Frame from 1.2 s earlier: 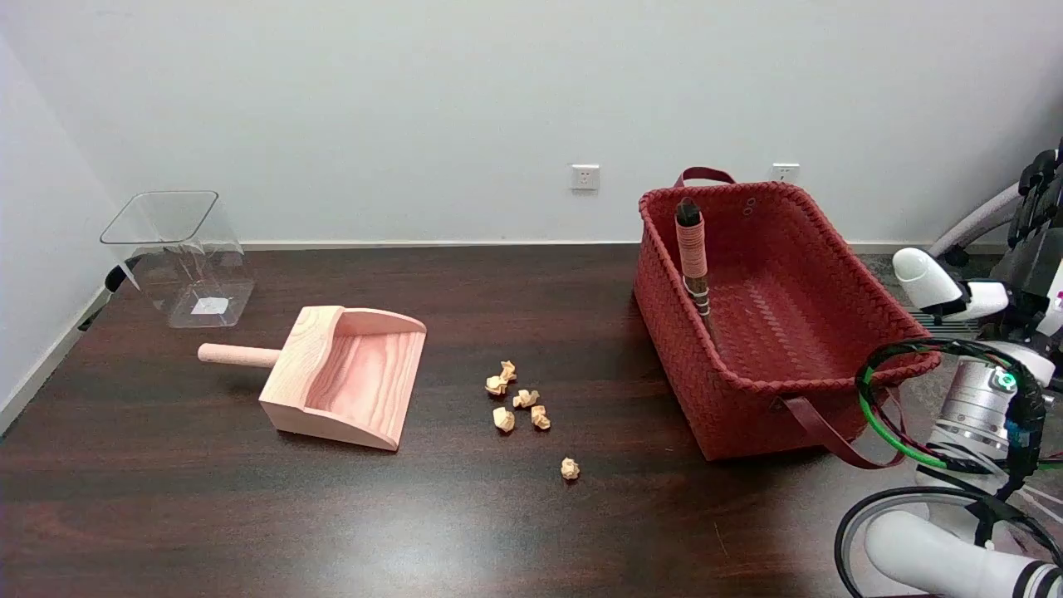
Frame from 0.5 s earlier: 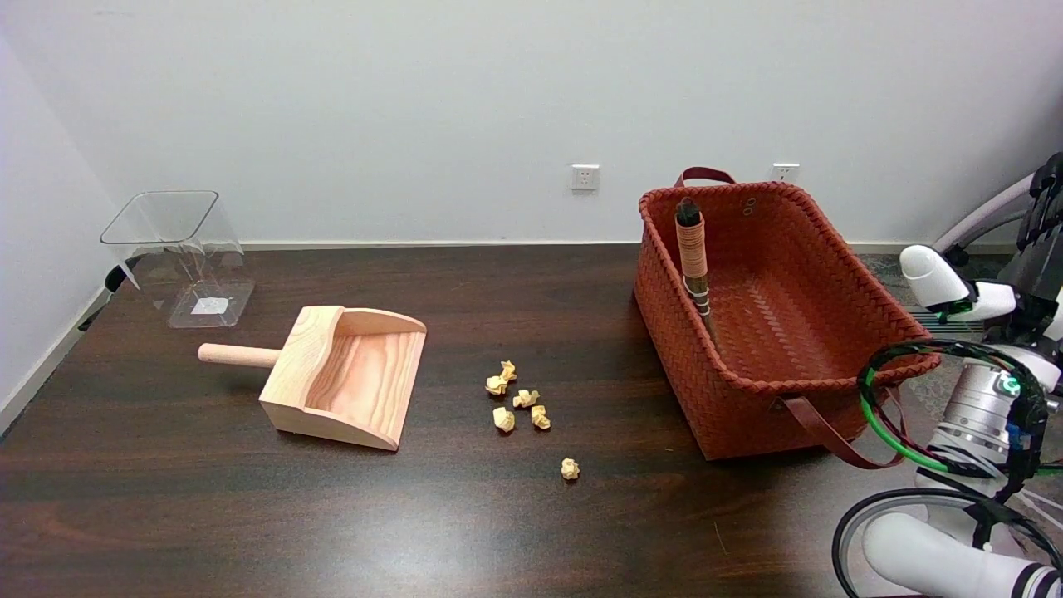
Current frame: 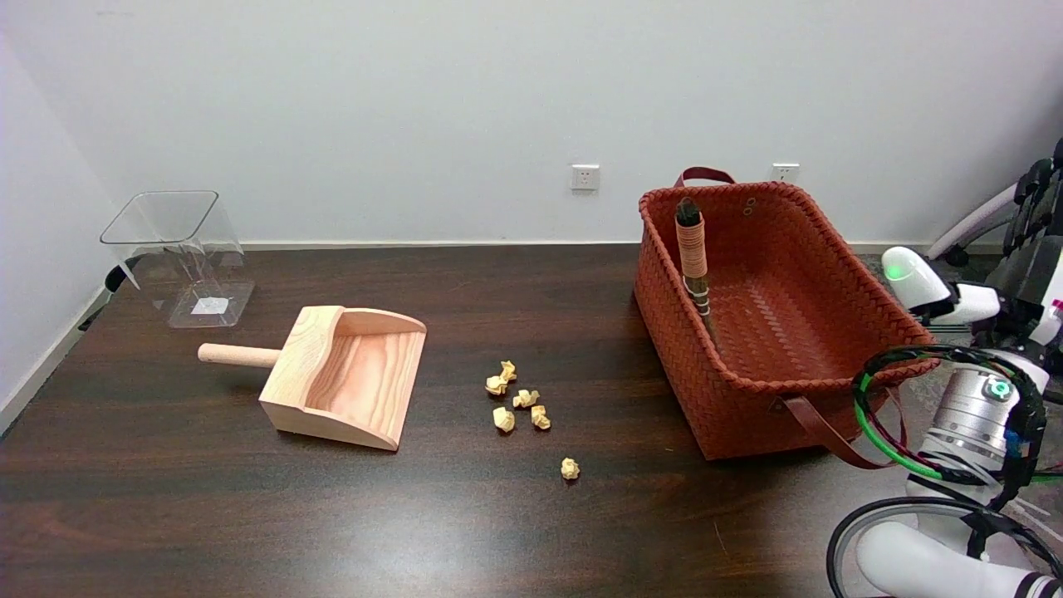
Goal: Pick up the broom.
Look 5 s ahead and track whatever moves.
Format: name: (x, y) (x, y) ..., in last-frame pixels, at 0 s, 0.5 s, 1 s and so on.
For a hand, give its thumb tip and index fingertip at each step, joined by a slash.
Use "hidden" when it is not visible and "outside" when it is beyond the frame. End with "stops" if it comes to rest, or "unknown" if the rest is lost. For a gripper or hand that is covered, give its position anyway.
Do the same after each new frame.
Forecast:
red woven basket: (776, 317) (776, 317) (776, 317) (776, 317) (776, 317) (776, 317) (776, 317) (756, 333) (740, 345) stops
white robot hand: (892, 254)/(1060, 146) (849, 250)/(998, 142) (807, 245)/(936, 137) (764, 241)/(874, 133) (706, 259)/(791, 150) (663, 272)/(729, 165) (643, 281)/(699, 179) (630, 268)/(671, 222) (628, 260)/(659, 244) (631, 255)/(658, 237) (637, 233)/(663, 221)

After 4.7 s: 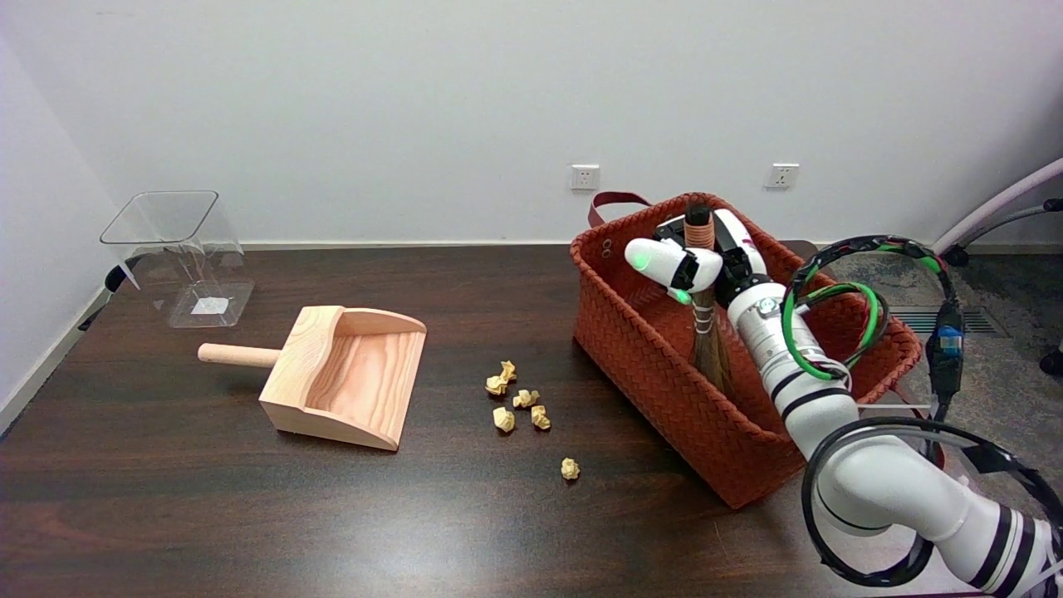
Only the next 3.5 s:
small straw broom: (704, 304) (709, 290) (711, 271) (707, 237) (703, 178) (690, 134) (642, 135) (575, 161)
white robot hand: (631, 251)/(658, 233) (642, 222)/(666, 214) (648, 189)/(671, 187) (643, 141)/(666, 139) (626, 70)/(653, 65) (594, 21)/(626, 15) (532, 22)/(564, 12) (452, 51)/(483, 33)

